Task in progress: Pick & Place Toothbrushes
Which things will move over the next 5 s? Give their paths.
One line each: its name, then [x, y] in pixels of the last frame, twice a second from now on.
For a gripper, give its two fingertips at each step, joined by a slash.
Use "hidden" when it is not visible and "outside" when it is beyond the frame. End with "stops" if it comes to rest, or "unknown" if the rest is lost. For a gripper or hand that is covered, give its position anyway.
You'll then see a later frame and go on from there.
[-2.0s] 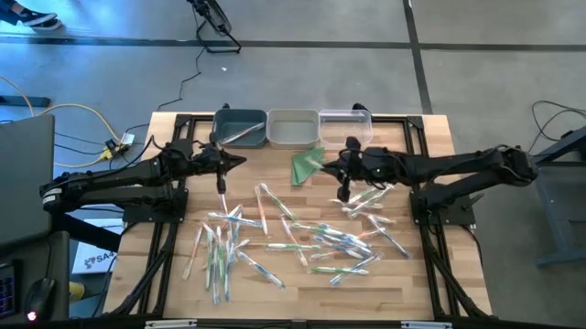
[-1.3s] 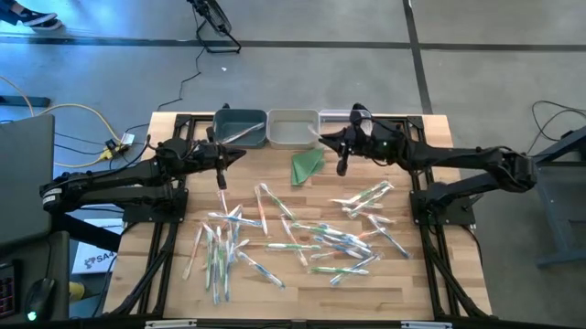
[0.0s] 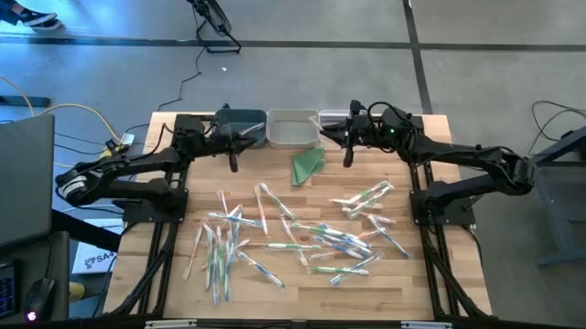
wrapped orange toothbrush: [324, 131] [312, 131] [308, 130] [306, 133] [305, 135] [305, 135] [305, 135] [305, 134] [302, 132] [299, 130] [290, 129]
robot's left gripper: [258, 139]/[258, 140] [263, 135]/[263, 135] [270, 130]/[270, 135] [288, 131]/[289, 138] [300, 132]/[300, 139] [307, 134]/[307, 141] [307, 134]/[307, 141] [307, 137]/[307, 137] [307, 137]/[307, 137] [305, 136]/[305, 136] [282, 119]/[282, 119]
robot's right gripper: [320, 131]/[320, 130] [307, 126]/[307, 125] [304, 121]/[304, 120] [301, 128]/[301, 127] [300, 130]/[300, 129] [300, 131]/[300, 130] [300, 130]/[300, 128] [300, 130]/[300, 129] [299, 134]/[300, 128] [304, 137]/[308, 120] [322, 136]/[328, 123]

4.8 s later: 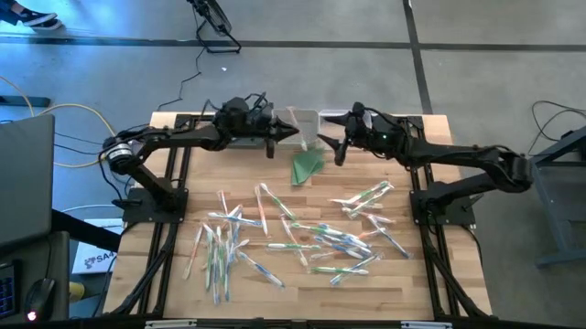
wrapped orange toothbrush: [298, 128] [278, 130] [258, 132] [242, 133] stops
robot's left gripper: [297, 129]/[297, 129] [257, 110]/[257, 110] [235, 111]/[235, 111] [236, 123]/[236, 123] [236, 128]/[237, 130] [237, 123]/[242, 129] [244, 125]/[247, 129] [257, 129]/[257, 129] [269, 134]/[269, 134] [264, 136]/[264, 136] [255, 137]/[255, 137]
robot's right gripper: [318, 134]/[324, 119] [324, 138]/[329, 127] stops

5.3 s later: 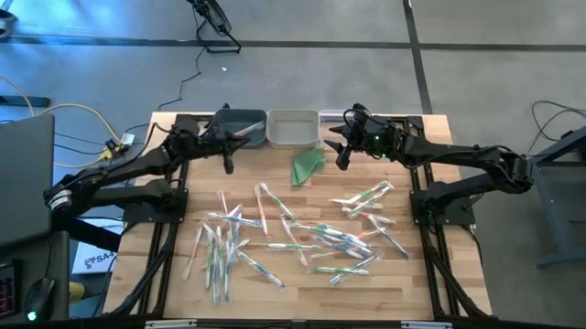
robot's right gripper: [324, 140]/[329, 130] [325, 141]/[329, 131] [324, 145]/[328, 135] [325, 153]/[328, 143] [326, 155]/[330, 145] [326, 162]/[329, 151] [340, 182]/[343, 172] [354, 195]/[355, 184] [357, 199]/[358, 189] [360, 202]/[360, 191] [360, 196]/[360, 196]

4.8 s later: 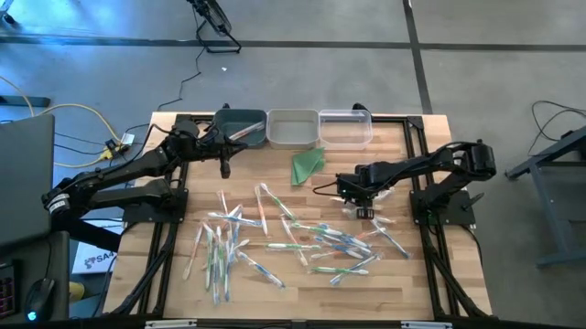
wrapped green toothbrush: [367, 195] [364, 191] [353, 162] [349, 134] [348, 118] [352, 110] [351, 117] [350, 126] [349, 132] stops
robot's right gripper: [360, 200]/[360, 194] [358, 190]/[358, 189] [346, 162]/[347, 161] [339, 134]/[340, 133] [331, 111]/[332, 110] [334, 99]/[335, 99] [334, 100]/[335, 100] [345, 113]/[346, 112] [346, 120]/[346, 119] [345, 122]/[346, 121] [341, 122]/[346, 116]

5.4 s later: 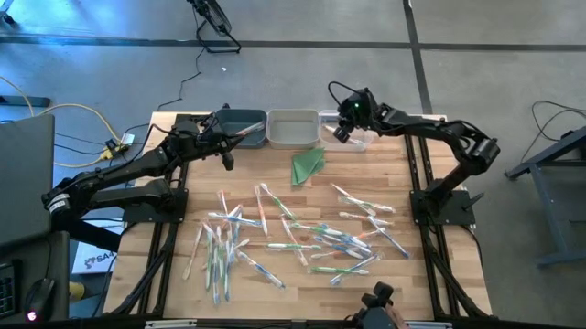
robot's right gripper: [338, 119]/[342, 113] [332, 117]/[333, 116] [329, 117]/[330, 115] [325, 120]/[326, 118] [316, 138]/[317, 137] [317, 148]/[318, 147] [326, 170]/[326, 170] [342, 180]/[342, 180] stops

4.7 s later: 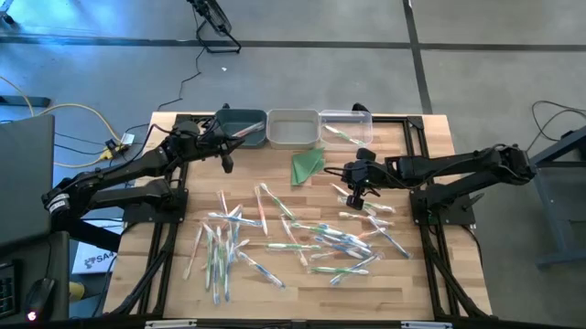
robot's right gripper: [342, 180]/[342, 180] [344, 184]/[346, 178] [345, 186]/[347, 177] [346, 186]/[348, 177] [346, 186]/[348, 177] [346, 186]/[348, 177] [351, 189]/[353, 181] [358, 198]/[359, 190] [365, 205]/[366, 196] stops

